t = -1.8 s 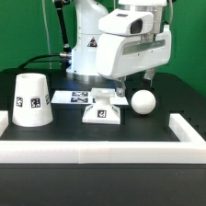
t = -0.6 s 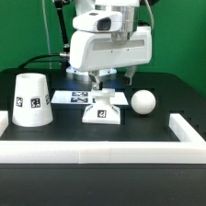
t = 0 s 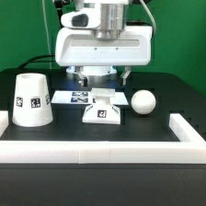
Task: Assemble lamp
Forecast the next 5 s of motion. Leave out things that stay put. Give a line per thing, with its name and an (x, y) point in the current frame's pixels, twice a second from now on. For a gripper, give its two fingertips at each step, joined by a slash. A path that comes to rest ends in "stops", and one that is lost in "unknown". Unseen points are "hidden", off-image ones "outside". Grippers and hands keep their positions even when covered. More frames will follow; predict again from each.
white lamp base: (102, 108) (102, 108) (102, 108) (102, 108) (103, 108) (108, 111) (131, 122) (150, 129) (161, 132) stops
gripper: (88, 87)/(119, 85) (88, 87)/(120, 87) (86, 91)/(118, 91) (87, 96)/(117, 96) (90, 97)/(114, 97) (92, 98)/(115, 98) (112, 110)/(137, 108) (143, 120)/(170, 117) (149, 122)/(176, 119) (145, 122)/(180, 119) (139, 111)/(174, 109)

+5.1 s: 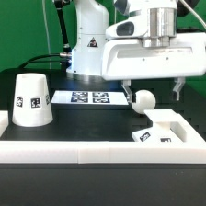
white lamp bulb: (143, 102) (143, 102) (143, 102) (143, 102) (143, 102) (143, 102) (143, 102) (143, 102) (143, 102) (143, 101) (140, 97)
gripper: (136, 105)/(171, 102) (123, 91)/(156, 89) (124, 91)/(157, 91) (125, 94)/(155, 94) (123, 93)/(154, 94) (125, 92)/(156, 91) (125, 91)/(155, 92) (128, 95)/(158, 96) (131, 102)/(159, 103) (132, 103)/(157, 104) (126, 99)/(150, 99)

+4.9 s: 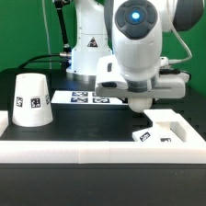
white lamp bulb: (140, 100) (138, 81) (138, 79) (137, 77) (138, 80) (147, 74) (157, 69) (167, 67) (169, 75) (167, 82) (167, 88)
gripper: (128, 102)/(151, 102) (124, 85)/(150, 84) (126, 87)/(153, 86) (124, 78)/(153, 75) (121, 81)/(151, 78) (131, 65)/(163, 62) (140, 62)/(172, 59) (152, 64)/(187, 60) (154, 70)/(188, 67) (151, 79)/(185, 76) (151, 84)/(184, 81)

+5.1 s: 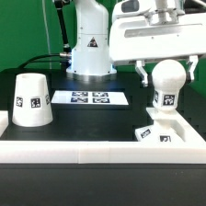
white lamp bulb: (167, 89) (165, 90) (163, 89) (163, 89) (163, 89) (162, 89) (162, 90) (161, 90) (163, 90) stops
gripper: (152, 84)/(185, 81) (150, 86)/(181, 83) (146, 85)/(184, 83) (145, 83)/(183, 80) (143, 83)/(181, 80) (141, 85)/(179, 81) (146, 86)/(179, 83) (147, 86)/(179, 83) (149, 85)/(179, 85) (151, 84)/(177, 87) (157, 83)/(170, 89)

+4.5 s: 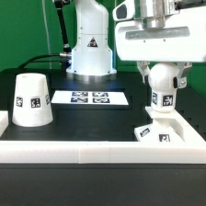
gripper: (151, 84)/(177, 87) (157, 83)/(170, 89) (162, 82)/(168, 90) (156, 82)/(177, 88) (147, 83)/(183, 84) (145, 85)/(184, 82) (146, 87)/(179, 81) (153, 88)/(177, 80) (157, 88)/(172, 80) (156, 88)/(175, 81) (150, 86)/(179, 83)

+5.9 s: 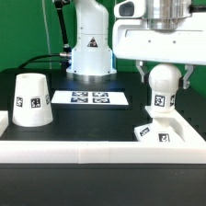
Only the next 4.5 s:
gripper: (149, 84)/(180, 86) (154, 83)/(179, 88) (159, 82)/(173, 90) (162, 81)/(176, 91) (155, 81)/(185, 87) (148, 84)/(187, 86) (148, 86)/(185, 84) (151, 88)/(180, 82) (160, 93)/(172, 83) (163, 92)/(166, 82)

